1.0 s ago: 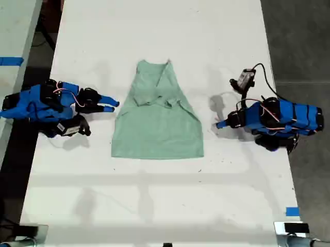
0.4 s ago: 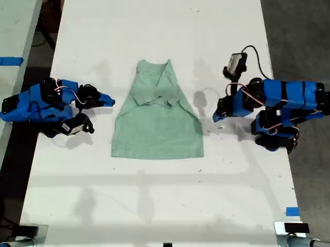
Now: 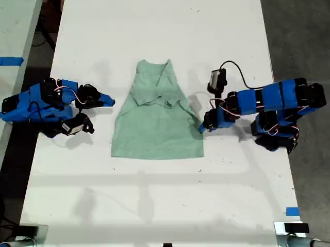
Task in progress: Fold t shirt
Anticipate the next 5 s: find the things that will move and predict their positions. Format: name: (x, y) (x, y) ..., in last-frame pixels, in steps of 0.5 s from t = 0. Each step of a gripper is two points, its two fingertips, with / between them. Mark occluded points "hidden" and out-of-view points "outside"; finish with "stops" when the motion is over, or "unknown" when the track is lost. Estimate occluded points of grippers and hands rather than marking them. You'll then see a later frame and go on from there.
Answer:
robot's right gripper: (206, 128)/(212, 128) (201, 132)/(203, 132) (201, 128)/(201, 128) (162, 125)/(163, 125) (161, 126)/(171, 124) (201, 124)/(202, 124) (217, 129)/(219, 128) stops

